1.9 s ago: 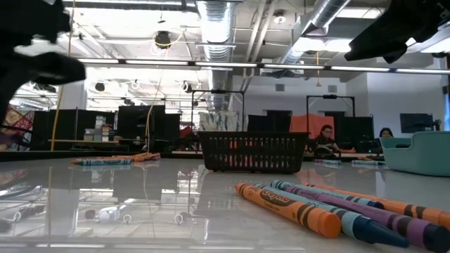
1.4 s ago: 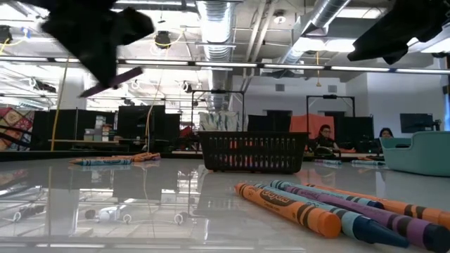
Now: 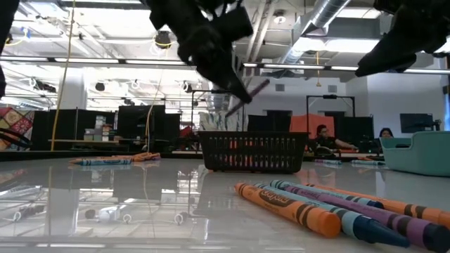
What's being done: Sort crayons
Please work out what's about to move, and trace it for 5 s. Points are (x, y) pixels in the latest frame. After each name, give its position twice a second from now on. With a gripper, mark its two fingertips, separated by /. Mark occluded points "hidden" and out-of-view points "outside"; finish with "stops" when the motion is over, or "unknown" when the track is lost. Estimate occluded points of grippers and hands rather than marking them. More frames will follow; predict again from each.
blue crayon: (328, 162) (328, 162) (328, 162) (328, 162) (328, 162) (328, 162) (328, 162) (327, 163) (332, 146) (361, 117) (410, 105)
robot's left gripper: (249, 99)/(249, 99) (250, 121)/(249, 120) (255, 89)/(249, 83) (248, 46)/(238, 40) (222, 63)/(211, 59) (163, 24)/(149, 9) (133, 26)/(111, 11) (129, 24)/(106, 10) (128, 24)/(105, 10) (130, 24)/(107, 13) (143, 29)/(125, 21)
robot's right gripper: (359, 66)/(356, 73) (351, 71)/(350, 77) (336, 97)/(341, 100) (332, 117)/(342, 120) (321, 138)/(330, 140) (323, 151)/(332, 151) (328, 167)/(337, 167) (333, 169)/(334, 169) (326, 149)/(326, 149) (361, 102)/(361, 102) (439, 84)/(439, 84)

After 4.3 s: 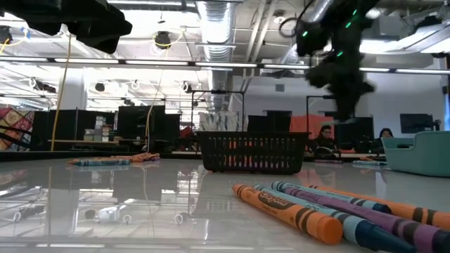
blue crayon: (342, 122) (390, 110) (427, 103) (424, 109) (425, 109) hidden hidden hidden hidden hidden hidden
robot's left gripper: (129, 24)/(105, 11) (139, 30)/(121, 21) (145, 30)/(126, 20) (150, 33)/(132, 24) (147, 35)/(128, 27) (147, 39)/(128, 31) (148, 41)/(130, 33) (153, 80)/(144, 76) (153, 96)/(150, 91) (150, 102)/(147, 96) (149, 103)/(146, 97)
robot's right gripper: (343, 122)/(343, 122) (406, 83)/(406, 83) outside (447, 109)/(447, 109) outside (436, 126)/(447, 125) outside outside outside outside outside

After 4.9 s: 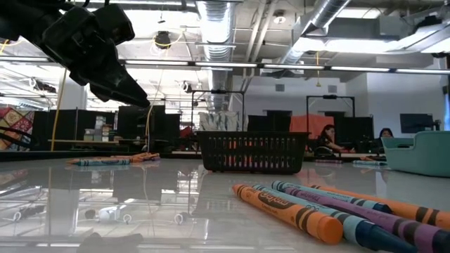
orange crayon: hidden hidden hidden (363, 36) (261, 74) (240, 74) (220, 73) (214, 74) (232, 75) (238, 91) (236, 125)
robot's left gripper: (149, 103)/(146, 97) (146, 105)/(142, 99) (143, 108)/(137, 103) (143, 108)/(137, 103) (152, 101)/(151, 101) (152, 98)/(156, 98) (183, 51)/(185, 38) outside (191, 28)/(195, 23) (189, 61)/(192, 54) (172, 90)/(174, 82)
robot's right gripper: outside outside outside (342, 48)/(342, 48) (255, 91)/(255, 91) (220, 72)/(220, 72) (225, 75)/(225, 75) (220, 72)/(220, 72) (241, 78)/(241, 78) (244, 87)/(244, 87) (240, 129)/(240, 129)

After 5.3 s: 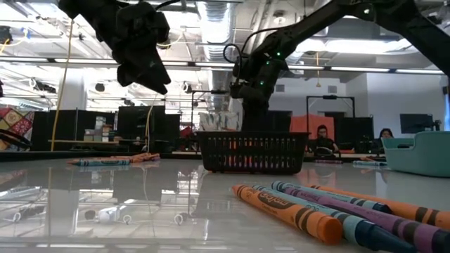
orange crayon: (118, 158) (118, 158) (118, 158) (118, 158) (118, 158) (118, 158) (118, 158) (127, 147) (163, 112) (209, 81) (221, 112)
robot's left gripper: (167, 91)/(170, 83) (139, 109)/(139, 103) (94, 97)/(95, 94) (103, 125)/(103, 124) (112, 155)/(111, 156) (121, 157)/(120, 157) (114, 166)/(114, 166) (131, 154)/(131, 154) (172, 110)/(172, 110) (218, 72)/(218, 72) (225, 111)/(225, 111)
robot's right gripper: (242, 131)/(243, 131) (240, 130)/(243, 132) (233, 91)/(235, 95) (235, 46)/(235, 52) (250, 29)/(248, 37) (252, 29)/(251, 37) (252, 30)/(250, 38) (252, 30)/(251, 38) (278, 34)/(275, 42) (295, 34)/(293, 42) (314, 28)/(312, 35)

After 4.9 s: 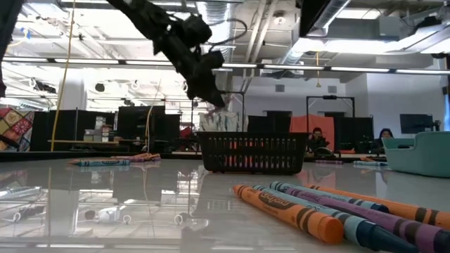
orange crayon: (217, 109) (233, 122) hidden hidden hidden hidden hidden hidden hidden hidden hidden
robot's left gripper: (224, 106)/(224, 106) (238, 120)/(238, 120) (233, 124)/(236, 122) (202, 58)/(203, 54) (151, 0)/outside outside (105, 43)/(105, 38) (87, 80)/(88, 80) (84, 121)/(87, 121) (103, 135)/(106, 135) (105, 141)/(105, 141)
robot's right gripper: (306, 29)/(304, 36) (329, 11)/(330, 16) (311, 6)/(313, 11) (263, 11)/(263, 16) (203, 20)/(202, 27) (171, 54)/(171, 59) (150, 98)/(152, 101) (144, 114)/(147, 119) (167, 78)/(169, 83) (186, 34)/(185, 43) (210, 25)/(207, 37)

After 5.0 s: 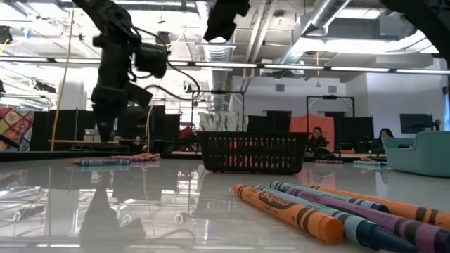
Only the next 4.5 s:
purple crayon: (125, 159) (125, 159) (125, 159) (125, 159) (125, 159) (132, 155) (160, 131) (197, 98) (222, 85) (236, 83)
robot's left gripper: (105, 141)/(105, 141) (111, 150)/(109, 150) (117, 158)/(116, 158) (110, 166)/(109, 166) (113, 163)/(112, 162) (118, 156)/(118, 156) (143, 134)/(143, 134) (190, 97)/(190, 97) (204, 92)/(204, 92) (230, 80)/(230, 80)
robot's right gripper: (210, 25)/(207, 37) (221, 22)/(217, 34) (225, 23)/(220, 35) (225, 24)/(221, 35) (226, 24)/(221, 35) (226, 24)/(221, 36) (243, 16)/(239, 26) outside outside outside

